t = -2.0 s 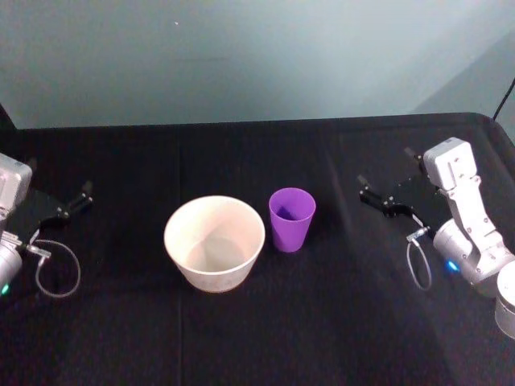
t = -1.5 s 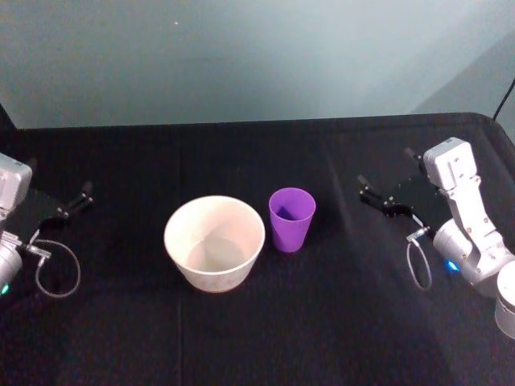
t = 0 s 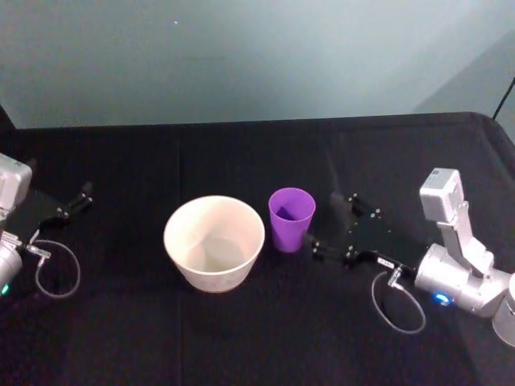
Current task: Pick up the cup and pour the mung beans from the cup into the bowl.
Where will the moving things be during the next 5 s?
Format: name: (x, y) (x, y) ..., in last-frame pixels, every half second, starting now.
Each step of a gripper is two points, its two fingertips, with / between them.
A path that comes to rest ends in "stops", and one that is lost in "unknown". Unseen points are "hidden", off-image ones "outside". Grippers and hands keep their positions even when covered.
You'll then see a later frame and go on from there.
purple cup: (291, 219) (291, 219) (291, 219) (291, 219) (290, 219) (289, 219) (288, 220) (297, 206) (314, 173) (320, 145) (324, 122)
robot's right gripper: (305, 240)/(333, 202) (296, 244)/(323, 207) (286, 234)/(313, 200) (275, 234)/(302, 199) (275, 233)/(301, 198) (275, 233)/(301, 198) (277, 229)/(297, 202) (283, 221)/(304, 196) (303, 176)/(326, 153) (310, 134)/(334, 109) (310, 127)/(335, 101)

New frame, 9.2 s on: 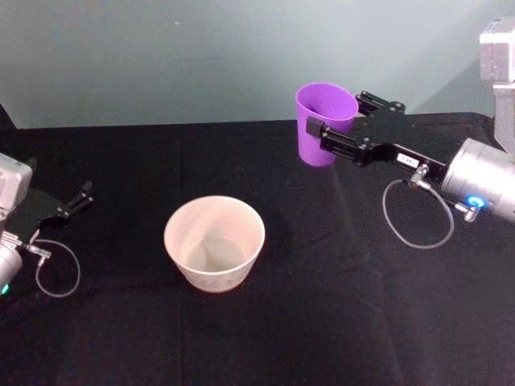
purple cup: (324, 123) (324, 123) (324, 123) (324, 123) (321, 124) (317, 126) (307, 138) (296, 153) (285, 167) (276, 176) (268, 186)
mung beans: hidden hidden hidden hidden hidden hidden hidden hidden (292, 170) (283, 178) (275, 186)
robot's right gripper: (311, 128)/(335, 102) (311, 128)/(335, 102) (311, 128)/(335, 102) (311, 128)/(335, 102) (311, 128)/(335, 103) (305, 136)/(329, 105) (284, 170)/(302, 130) (281, 205)/(288, 162) (279, 188)/(287, 145) (265, 182)/(270, 140) (265, 205)/(262, 164)

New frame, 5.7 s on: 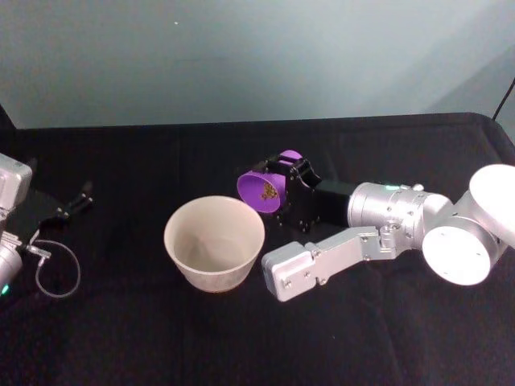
purple cup: (270, 183) (270, 183) (268, 185) (263, 181) (257, 176) (252, 172) (252, 168) (252, 161) (251, 150) (262, 143) (285, 134)
mung beans: (270, 190) (265, 196) (261, 200) (256, 197) (248, 194) (235, 209) (222, 236) (215, 252) stops
robot's right gripper: (271, 205)/(261, 169) (270, 208)/(257, 174) (269, 209)/(255, 177) (263, 207)/(249, 175) (254, 200)/(239, 169) (253, 195)/(236, 165) (254, 191)/(235, 164) (256, 184)/(234, 160) (256, 172)/(231, 154) (262, 167)/(252, 132) (274, 162)/(289, 120)

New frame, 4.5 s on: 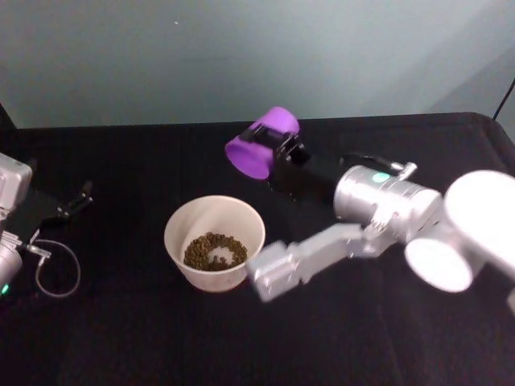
purple cup: (262, 143) (285, 134) (308, 125) (314, 145) (313, 153) (311, 162) (308, 182) (303, 200) (298, 210) (297, 213) (296, 215)
robot's right gripper: (262, 167)/(252, 132) (274, 162)/(289, 120) (300, 136)/(322, 101) (302, 158)/(323, 133) (301, 157)/(322, 132) (300, 168)/(321, 142) (296, 192)/(316, 167) (289, 212)/(309, 189) (288, 217)/(307, 193) (286, 221)/(304, 197) (285, 223)/(304, 198)

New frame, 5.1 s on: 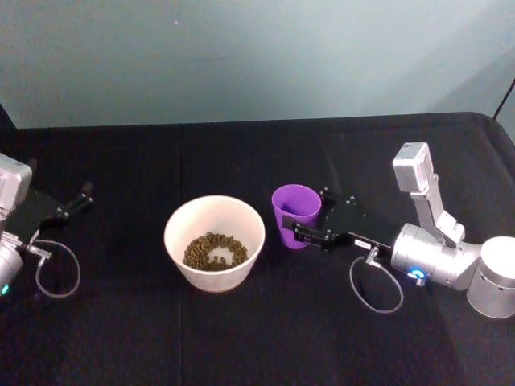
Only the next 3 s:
robot's right gripper: (285, 223)/(304, 197) (283, 228)/(308, 193) (301, 193)/(331, 160) (353, 154)/(395, 137) stops

